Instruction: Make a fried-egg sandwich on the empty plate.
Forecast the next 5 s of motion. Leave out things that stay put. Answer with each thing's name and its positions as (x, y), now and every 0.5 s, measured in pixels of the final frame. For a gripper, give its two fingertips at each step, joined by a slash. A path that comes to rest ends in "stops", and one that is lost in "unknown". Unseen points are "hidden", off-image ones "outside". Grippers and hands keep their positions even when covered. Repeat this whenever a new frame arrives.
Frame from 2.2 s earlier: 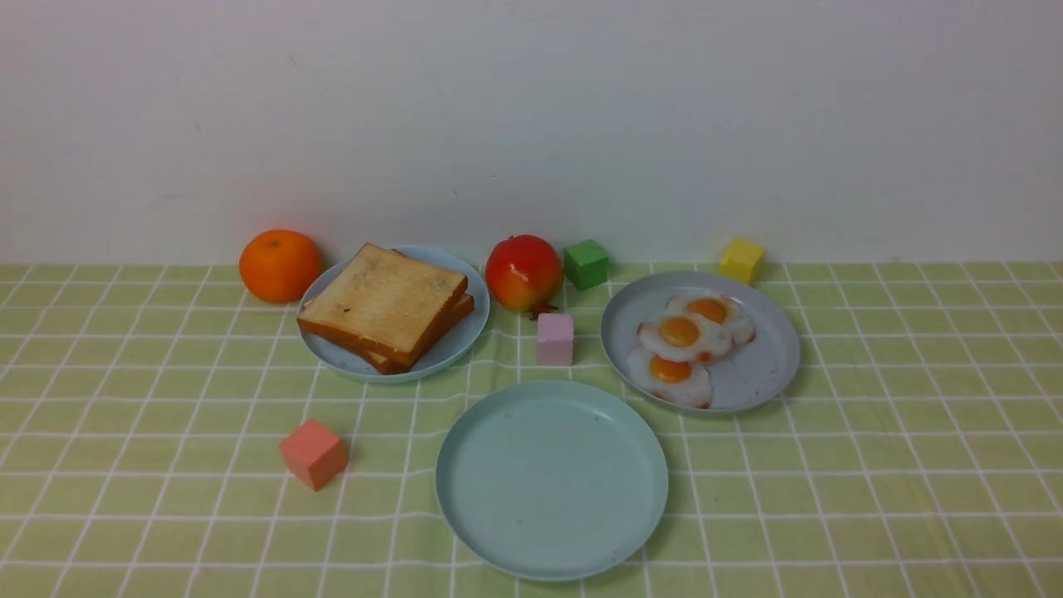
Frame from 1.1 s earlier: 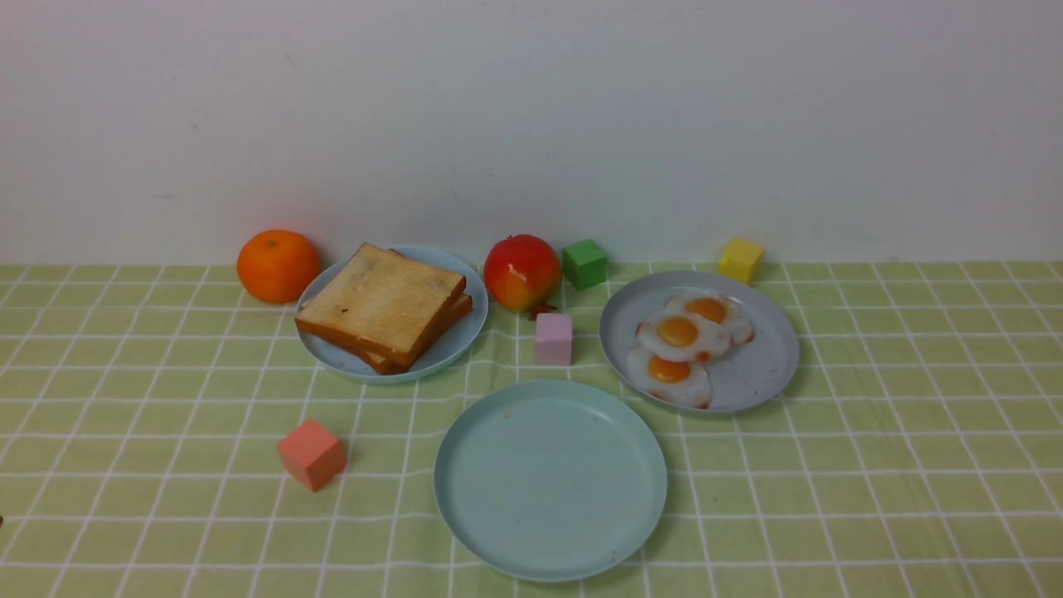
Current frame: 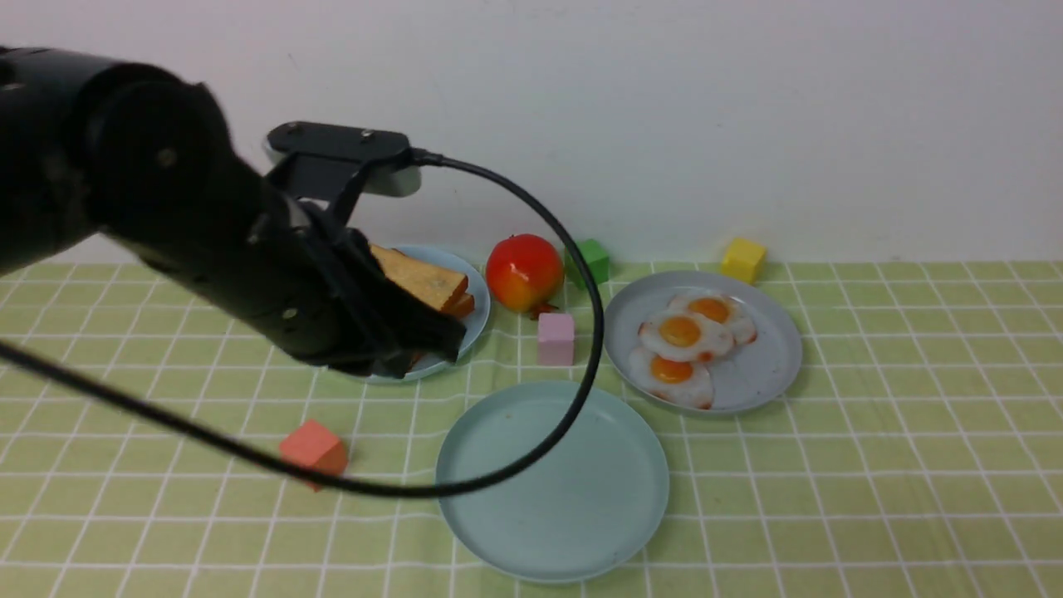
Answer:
toast slice: (384, 301) (383, 301) (381, 302) (380, 302) (469, 366) (558, 430) (556, 472) (556, 483) stops
robot's left gripper: (399, 360)/(400, 360) (420, 287)/(427, 288) (402, 300)/(445, 323) (418, 316)/(421, 318) (462, 268)/(465, 270) (597, 444)/(599, 448) (581, 458)/(601, 486) (570, 339)/(604, 364) (321, 369)/(321, 369) (314, 418)/(314, 418) (315, 415)/(315, 415)
robot's right gripper: outside outside outside outside outside outside outside outside (821, 358)/(856, 375) (736, 331)/(771, 355) (705, 345)/(736, 370)

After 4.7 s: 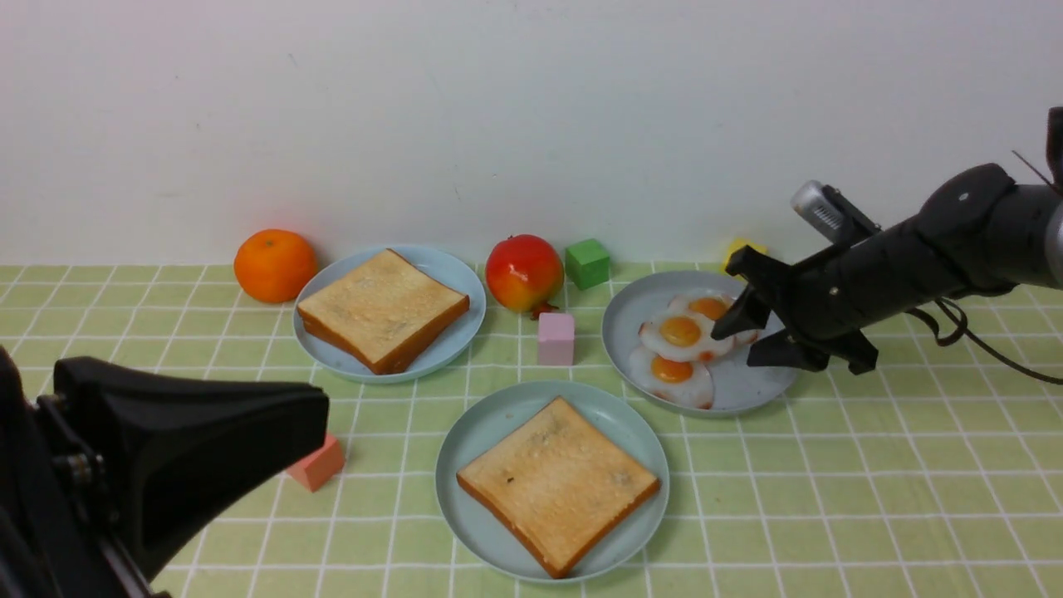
fried egg: (683, 336) (683, 336) (681, 334) (682, 314) (683, 294) (596, 424) (538, 453) (548, 475) stops
robot's left gripper: (315, 415)/(315, 415) (315, 414)/(315, 415) (321, 418)/(321, 418) (323, 419)/(323, 420) (315, 412)/(315, 412) (312, 432)/(312, 432) (309, 441)/(309, 441) (308, 443)/(309, 444) (393, 475)/(393, 475) (382, 312)/(385, 313) (397, 300)/(440, 328)
robot's right gripper: (715, 330)/(748, 354) (702, 341)/(732, 366) (695, 329)/(723, 355) (703, 338)/(713, 346) (718, 283)/(725, 291) (641, 395)/(650, 401) (574, 437)/(582, 443) (600, 424)/(637, 443) (860, 366)/(862, 366) (1023, 374)/(1025, 374) (1028, 379)/(1030, 378)

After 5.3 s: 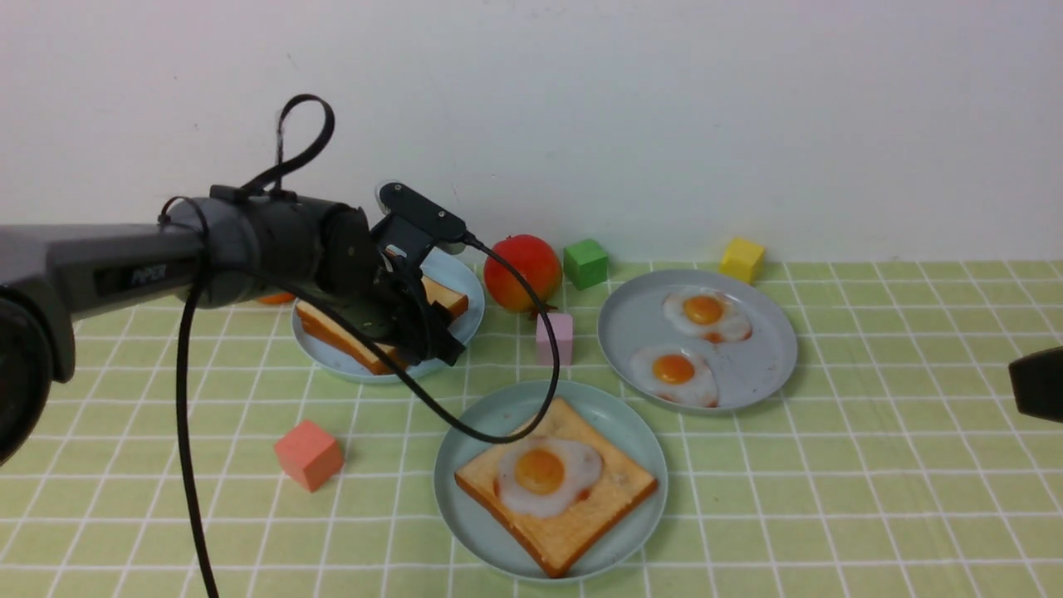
toast slice: (384, 309) (384, 309) (425, 297) (542, 436) (546, 455) (548, 464) stops
robot's left gripper: (405, 324)/(440, 348) (416, 330)/(418, 331) (463, 299)/(464, 300) (576, 442)/(578, 444) (582, 466)/(584, 468) (577, 463)/(606, 489) (567, 259)/(581, 267) (184, 471)/(184, 471) outside outside outside
robot's right gripper: (1020, 383)/(1023, 382) (1019, 405)/(1022, 404) (1037, 427)/(1041, 425) outside outside outside outside outside outside outside outside

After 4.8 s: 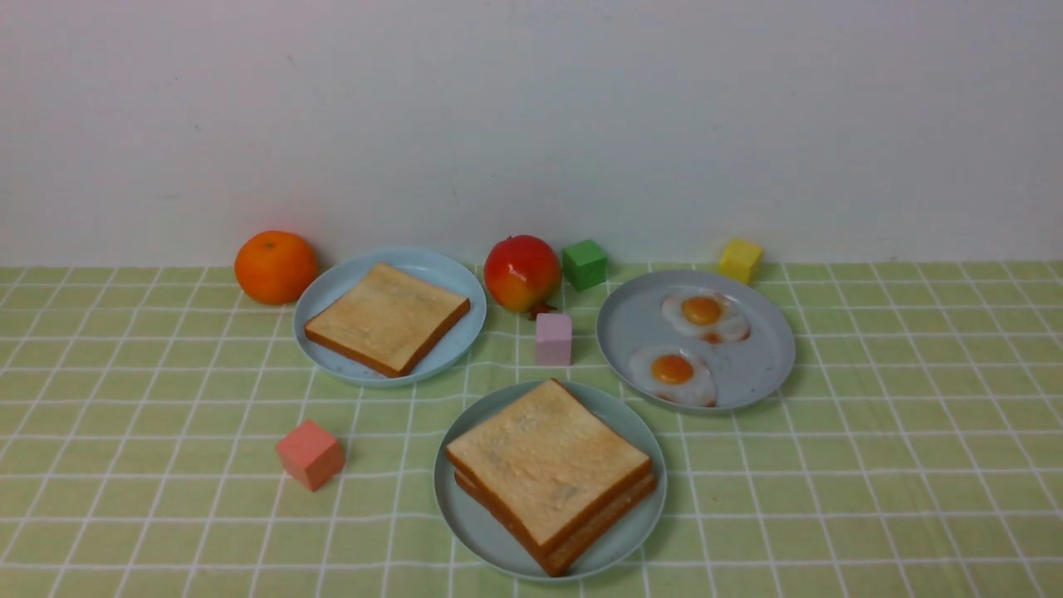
robot's left gripper: outside outside outside outside outside (44, 579)/(44, 579) outside stops

